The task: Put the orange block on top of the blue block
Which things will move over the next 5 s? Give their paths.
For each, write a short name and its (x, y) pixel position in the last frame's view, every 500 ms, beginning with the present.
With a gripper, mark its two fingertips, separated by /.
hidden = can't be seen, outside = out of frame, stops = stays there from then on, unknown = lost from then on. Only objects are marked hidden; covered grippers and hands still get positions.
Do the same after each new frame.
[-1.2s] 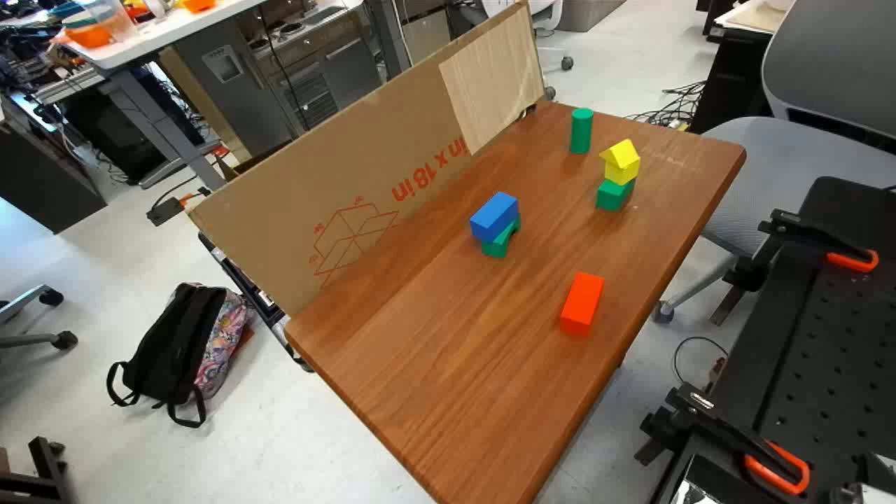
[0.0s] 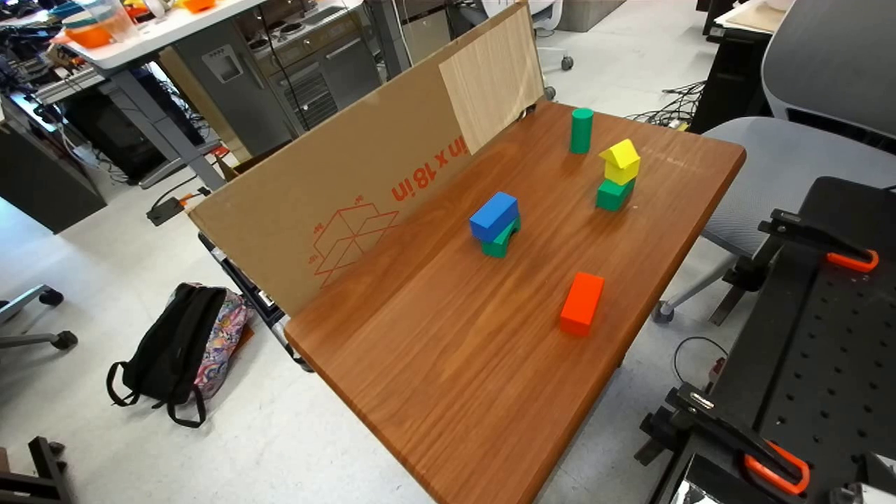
orange rectangular block: (582, 304) (582, 304) (582, 304) (582, 304) (582, 304) (582, 304) (582, 304) (582, 304) (582, 304) (579, 297) (556, 257)
gripper: outside outside outside/(864, 45) (784, 89)/(776, 161) (723, 159)/(704, 236) (675, 205)/(651, 280) (647, 240)/(626, 314) (628, 257)/(608, 330) (608, 270)/(589, 341) (590, 284)/(576, 331) (572, 250)/(555, 293)

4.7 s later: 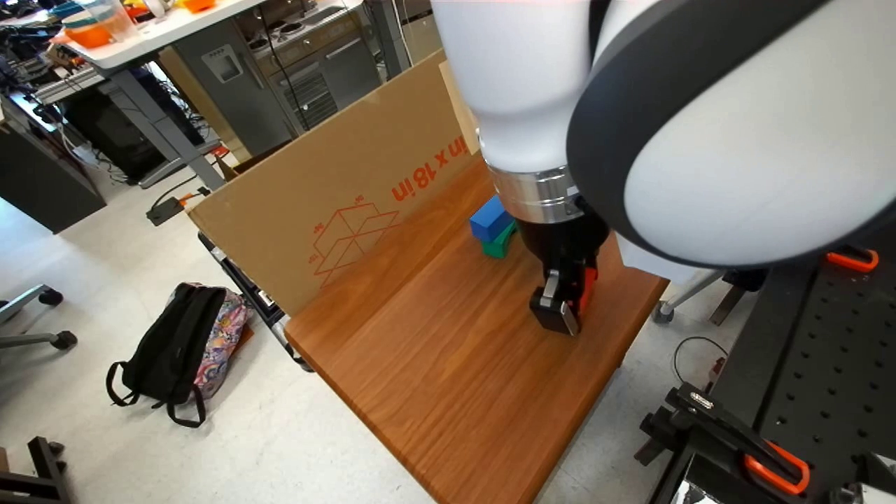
orange rectangular block: (577, 294) (545, 239) (518, 203) (490, 168) (492, 174) (495, 184) (498, 193) stops
gripper: (585, 279)/(571, 325) (557, 228)/(538, 269) (516, 167)/(491, 206) (506, 156)/(479, 193) (506, 163)/(479, 199) (516, 179)/(490, 215) (516, 184)/(491, 220) (510, 183)/(490, 218) stops

